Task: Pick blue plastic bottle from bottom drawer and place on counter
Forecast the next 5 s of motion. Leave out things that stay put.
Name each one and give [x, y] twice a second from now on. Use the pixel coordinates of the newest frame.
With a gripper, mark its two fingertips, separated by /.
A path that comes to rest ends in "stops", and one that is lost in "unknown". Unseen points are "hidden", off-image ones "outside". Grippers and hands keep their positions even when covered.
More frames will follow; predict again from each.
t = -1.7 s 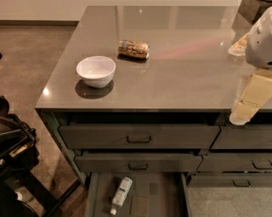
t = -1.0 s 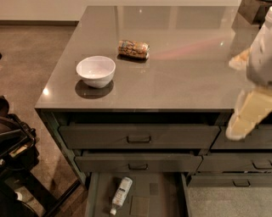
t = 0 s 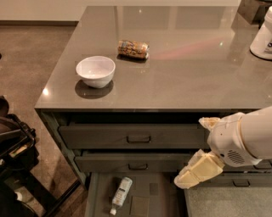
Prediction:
robot gripper: [178, 184]/[201, 121] [168, 196]/[195, 135] [158, 205]/[187, 147] [148, 211]/[179, 157] [142, 214]/[173, 164] [139, 214]/[169, 169] [135, 214]/[165, 174] [131, 215]/[161, 179] [130, 214]/[157, 178] [128, 212]/[150, 177] [126, 213]/[146, 180]

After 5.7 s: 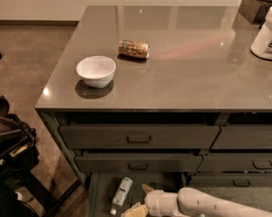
robot gripper: [122, 215]/[143, 185] [123, 215]/[140, 188] [123, 215]/[140, 187] [124, 212]/[141, 185] [124, 211]/[142, 184] [123, 210]/[142, 184] [119, 208]/[139, 183] [115, 205]/[136, 181] [112, 203]/[135, 180] [110, 203]/[134, 180] [109, 203]/[133, 180]

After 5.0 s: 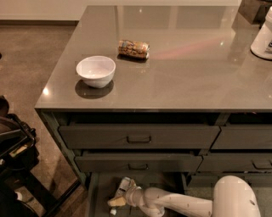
blue plastic bottle: [120, 195] [120, 195] [120, 195] [120, 194] [119, 194] [118, 190] [117, 189] [118, 189] [119, 189] [130, 188] [137, 190]
robot gripper: [109, 203]/[133, 180] [108, 204]/[131, 181] [106, 205]/[130, 181] [106, 205]/[130, 181] [106, 206]/[130, 182] [110, 200]/[125, 184] [111, 197]/[124, 185] [112, 196]/[124, 185] [113, 196]/[125, 185] [126, 196]/[136, 184] [136, 200]/[145, 186]

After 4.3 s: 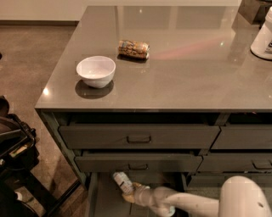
blue plastic bottle: [128, 188] [135, 189] [138, 195] [139, 199] [140, 198] [143, 197] [150, 197] [153, 206] [153, 205] [151, 206] [150, 207]
robot gripper: [123, 195]/[133, 184] [133, 198]/[142, 185] [138, 205]/[146, 191] [139, 210]/[147, 195] [140, 208]/[148, 193] [142, 207]/[152, 193] [147, 208]/[159, 196] [148, 215]/[162, 205] [147, 215]/[161, 203] [146, 215]/[160, 204] [145, 215]/[160, 205]

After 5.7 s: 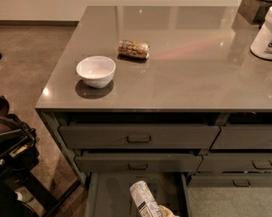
blue plastic bottle: [149, 209] [158, 195] [163, 179] [165, 166] [163, 161] [161, 148] [156, 116] [148, 92] [148, 90] [153, 83] [156, 76]
robot gripper: [144, 215]/[160, 206] [152, 208]/[169, 192] [157, 194]/[174, 175] [161, 182]/[176, 160] [160, 178]/[175, 154] [159, 167]/[173, 140] [155, 136]/[168, 106] [149, 112]/[159, 81] [149, 110]/[159, 80] [156, 100]/[163, 73] [159, 91]/[165, 67]

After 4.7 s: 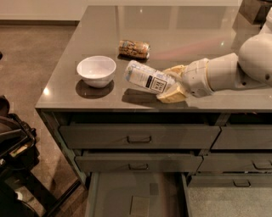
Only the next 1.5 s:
blue plastic bottle: [155, 81] [156, 75] stops
robot gripper: [158, 97]/[164, 71] [159, 90]/[165, 66] stops

